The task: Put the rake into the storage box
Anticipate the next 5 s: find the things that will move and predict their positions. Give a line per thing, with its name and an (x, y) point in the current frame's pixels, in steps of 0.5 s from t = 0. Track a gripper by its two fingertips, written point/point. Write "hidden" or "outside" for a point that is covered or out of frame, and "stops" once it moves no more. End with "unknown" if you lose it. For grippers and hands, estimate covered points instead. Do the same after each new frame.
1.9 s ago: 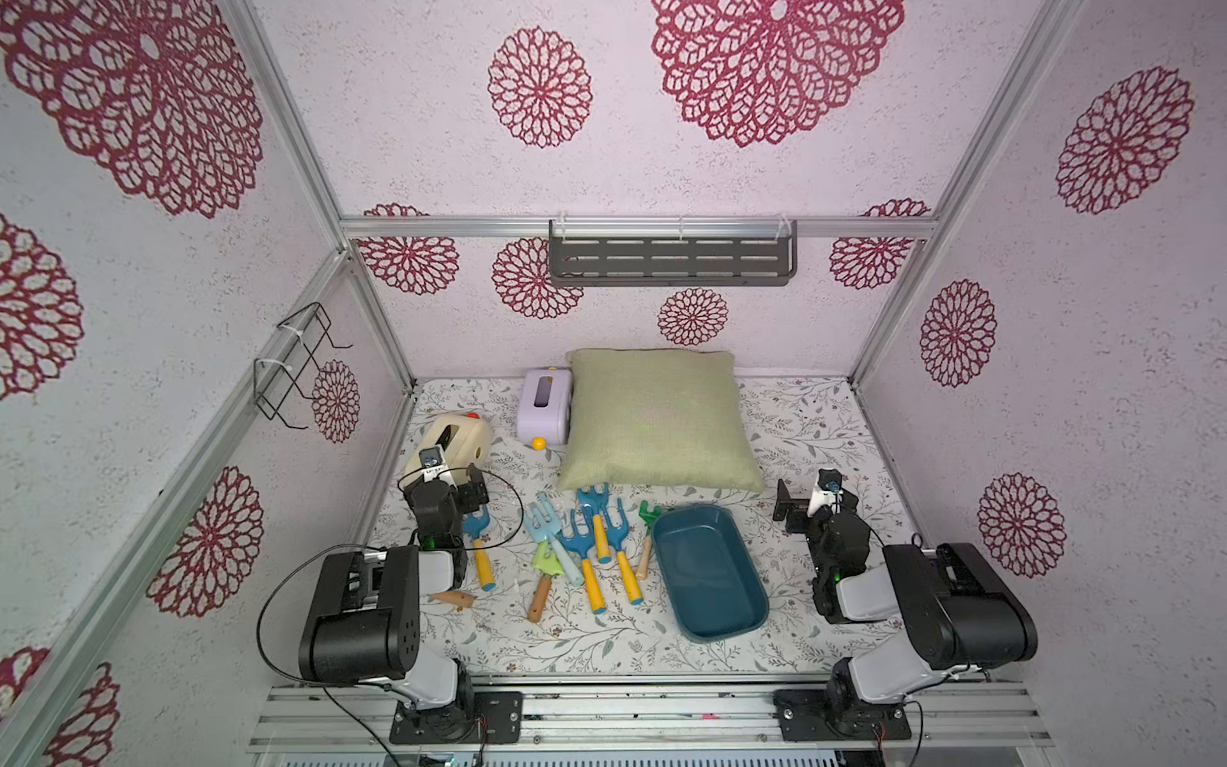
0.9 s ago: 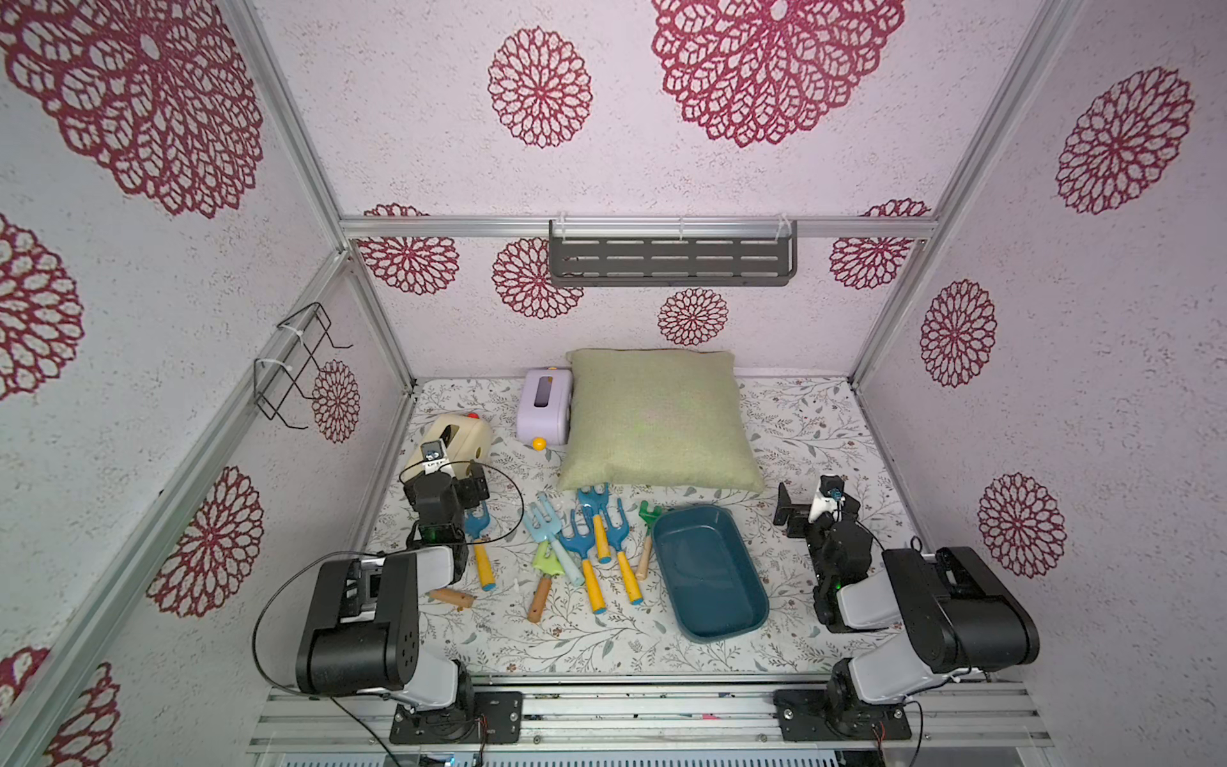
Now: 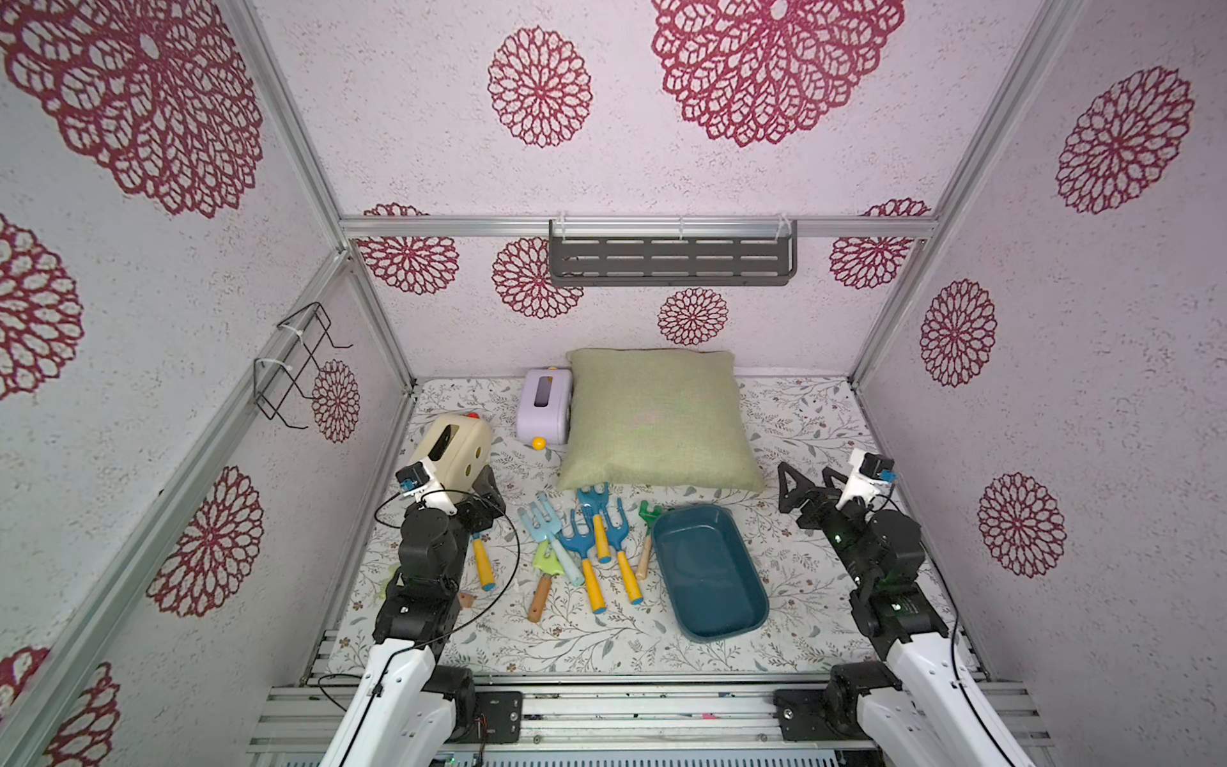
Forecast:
blue rake with yellow handle: (596, 523) (596, 523) (596, 523) (596, 525) (592, 524) (590, 524) (585, 529) (593, 542) (599, 551) (604, 555) (620, 546)
robot's left gripper: (443, 486)/(490, 469) (432, 520)/(471, 489) stops
robot's right gripper: (778, 466)/(821, 471) (663, 486)/(693, 479) (602, 520)/(624, 513) (591, 535)/(606, 530) (589, 541)/(605, 535) (594, 540)/(605, 537) (587, 547)/(596, 543) (608, 563)/(617, 560) (603, 578)/(613, 574) (598, 577)/(611, 571) (605, 553)/(617, 548)

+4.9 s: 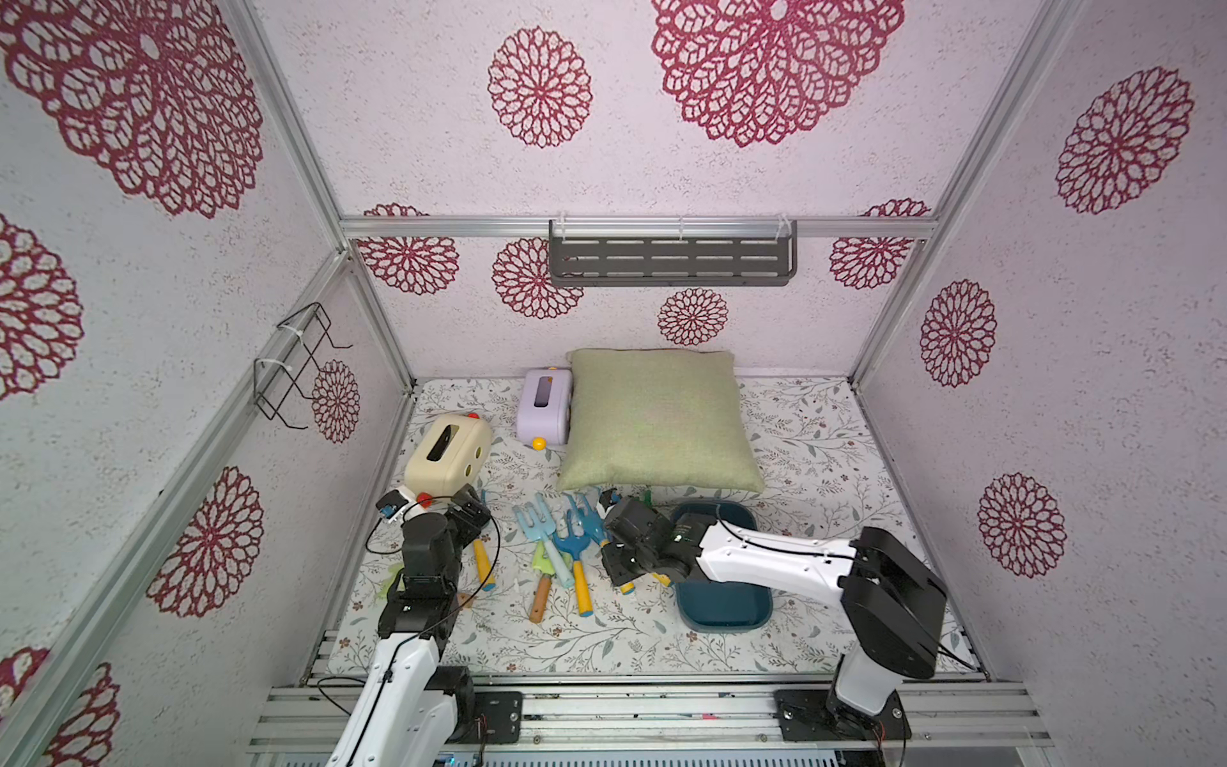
blue rake with yellow handle: (606, 543) (677, 559) (732, 573) (724, 577) stops
blue fork with yellow handle: (479, 546) (479, 546) (479, 546) (479, 546) (479, 546) (479, 546) (480, 546) (489, 541) (527, 511) (606, 495) (691, 518)
robot's left gripper: (435, 520)/(470, 487) (437, 523)/(472, 490) (437, 524)/(472, 491) (438, 525)/(473, 492) (448, 562)/(480, 521) (463, 577)/(498, 548) (465, 566)/(494, 549) (477, 564)/(492, 557) (491, 539)/(504, 534) (597, 510)/(610, 508) (689, 539)/(703, 541)
robot's right gripper: (604, 562)/(616, 557) (686, 555)/(698, 554) (730, 598)/(744, 600) (718, 578)/(749, 581) (705, 534)/(751, 539) (711, 534)/(758, 539) (722, 530)/(768, 536) (724, 529)/(770, 535) (728, 527)/(773, 534) (752, 523)/(800, 537) (776, 525)/(826, 546)

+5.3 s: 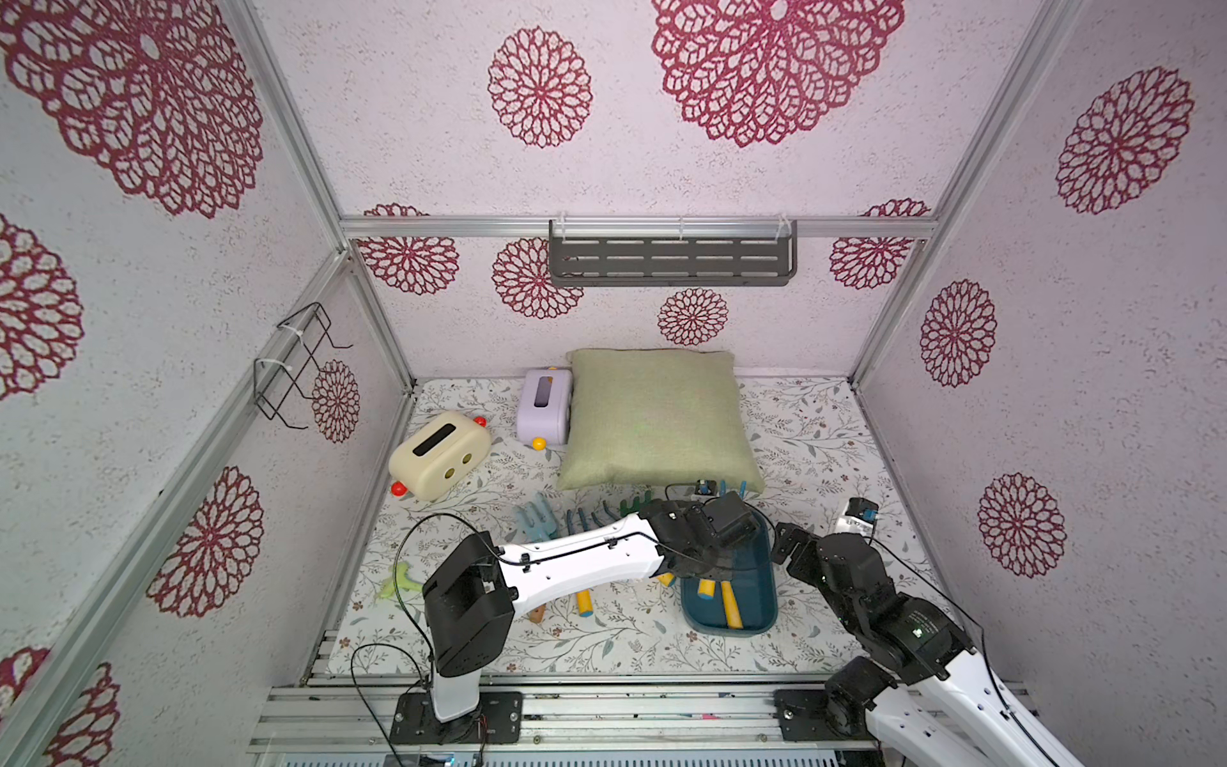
blue fork with yellow handle: (713, 539) (711, 562) stops
green rake with wooden handle: (648, 527) (648, 527) (648, 527) (648, 527) (648, 527) (648, 527) (648, 527) (648, 527) hidden (655, 523) (708, 539)
robot's left gripper: (706, 561)/(720, 563) (701, 583)/(714, 585) (701, 585)/(716, 587) (679, 558)/(721, 562) (581, 510)/(632, 507) (526, 510)/(574, 499) (502, 503)/(550, 490) (499, 502)/(547, 488) stops
robot's right gripper: (777, 527)/(827, 549) (775, 529)/(824, 552) (769, 536)/(817, 558) (763, 538)/(811, 559) (728, 538)/(772, 550) (669, 540)/(703, 536) (647, 539)/(670, 532) (640, 541)/(658, 534) (641, 546)/(651, 541) (645, 535)/(654, 532) (708, 555)/(718, 555)

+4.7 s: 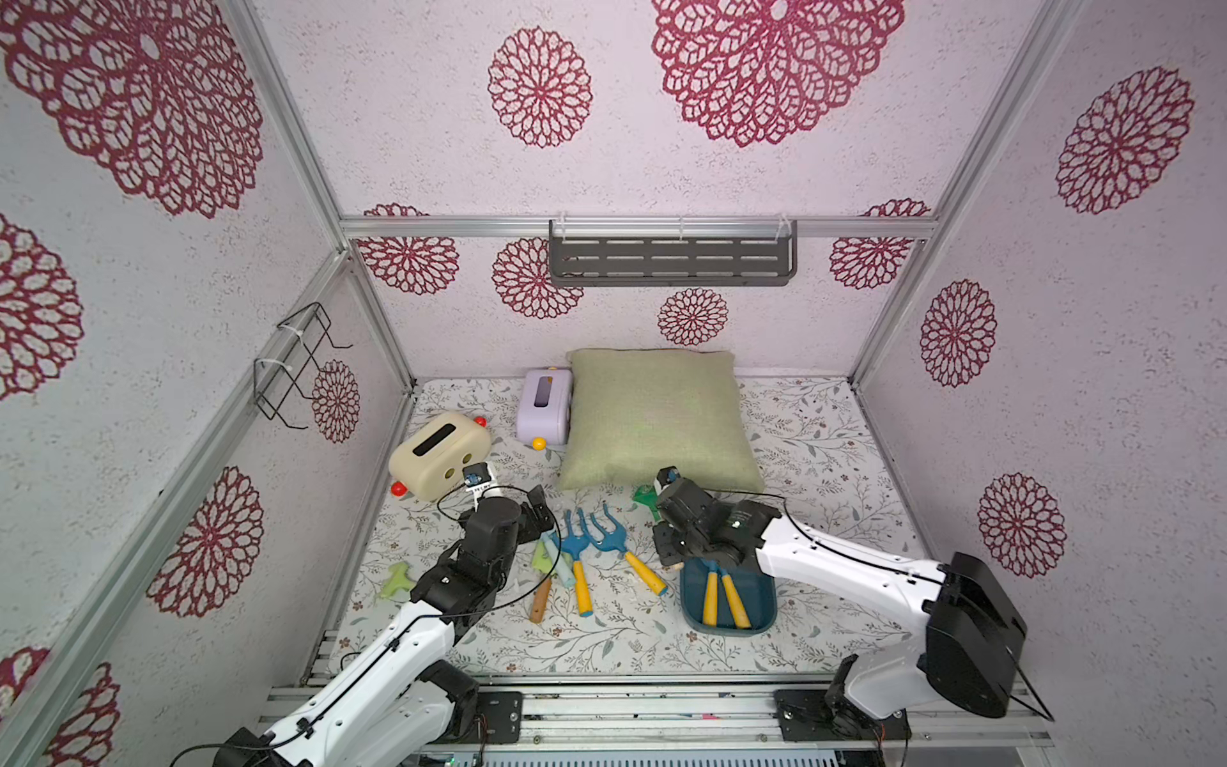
green rake with wooden handle: (669, 520) (734, 552) (742, 583) stops
light blue hand fork: (543, 541) (543, 541) (543, 541) (543, 541) (543, 541) (543, 541) (543, 541) (548, 539) (582, 523) (622, 514) (683, 536)
robot's left gripper: (493, 504)/(540, 489) (492, 503)/(540, 488) (492, 503)/(540, 488) (489, 512)/(536, 493) (507, 548)/(543, 523) (531, 556)/(554, 539) (538, 553)/(561, 540) (543, 554)/(557, 547) (542, 537)/(553, 532) (624, 526)/(635, 523) (695, 548)/(707, 549)
robot's right gripper: (660, 538)/(670, 535) (732, 566)/(743, 567) (738, 579)/(758, 581) (718, 547)/(762, 551) (720, 529)/(767, 531) (728, 538)/(776, 541) (729, 534)/(777, 537) (729, 534)/(777, 537) (732, 532)/(780, 535) (743, 528)/(793, 536) (750, 527)/(800, 537)

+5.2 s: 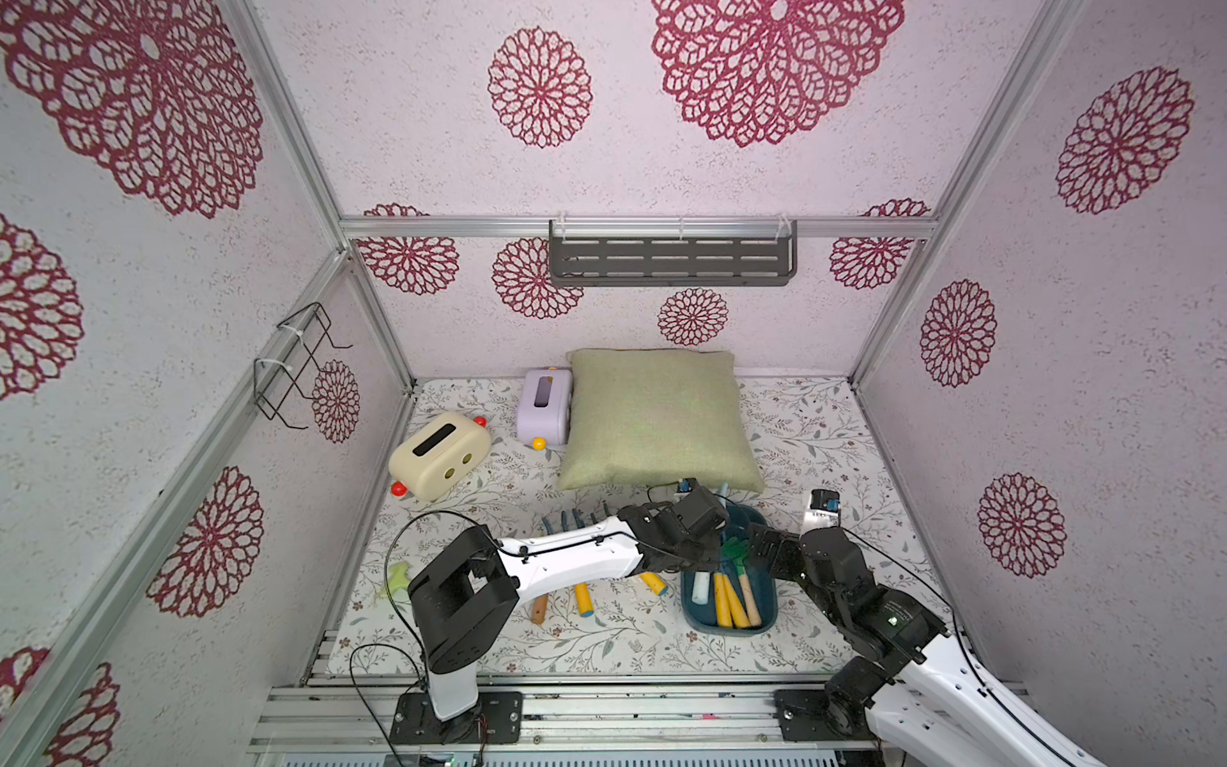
light blue hand fork: (707, 545) (715, 559) (712, 566) stops
robot's left gripper: (703, 554)/(714, 555) (715, 569)/(727, 570) (707, 575)/(719, 577) (701, 573)/(717, 574) (700, 576)/(722, 577) (706, 563)/(717, 563) (694, 562)/(720, 562) (615, 506)/(666, 503) (517, 498)/(564, 484) (494, 507)/(539, 489) (494, 504)/(539, 487)
robot's right gripper: (750, 527)/(800, 537) (751, 527)/(801, 537) (752, 526)/(802, 536) (752, 526)/(802, 537) (752, 526)/(802, 537) (752, 526)/(801, 537) (750, 530)/(799, 541) (720, 543)/(759, 544) (657, 556)/(683, 547) (627, 561)/(650, 550) (624, 569)/(642, 558)

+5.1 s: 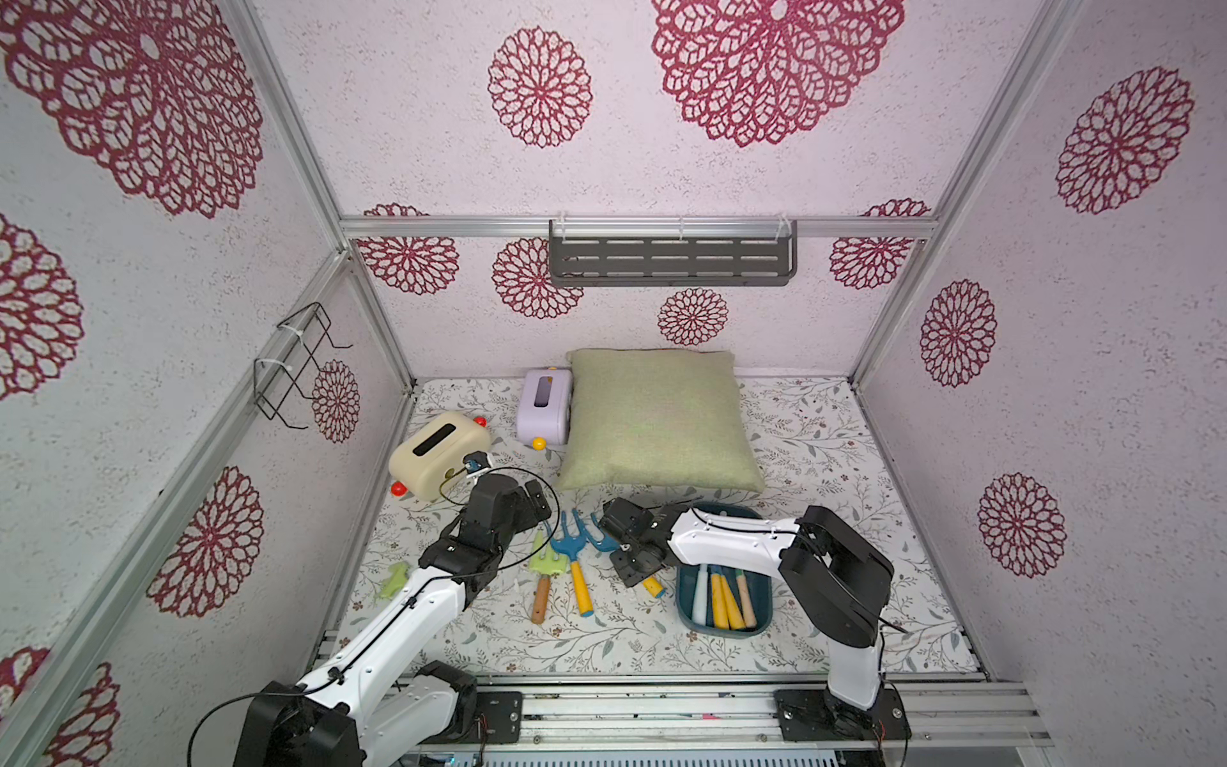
blue claw rake, yellow handle: (625, 552) (662, 558) (699, 563) (730, 568) stops
robot's left gripper: (494, 504)/(539, 487) (493, 505)/(539, 487) (492, 504)/(537, 486) (492, 503)/(538, 486) (493, 504)/(538, 486) (494, 503)/(540, 486) (492, 510)/(537, 490) (526, 543)/(570, 521) (564, 555)/(596, 543) (570, 569)/(598, 560) (584, 567)/(594, 565)
robot's right gripper: (625, 570)/(641, 560) (628, 568)/(638, 563) (647, 552)/(658, 549) (732, 581)/(743, 583) (734, 580)/(746, 582) (729, 573)/(758, 579) (709, 540)/(755, 546) (728, 512)/(777, 517) (742, 517)/(792, 525) stops

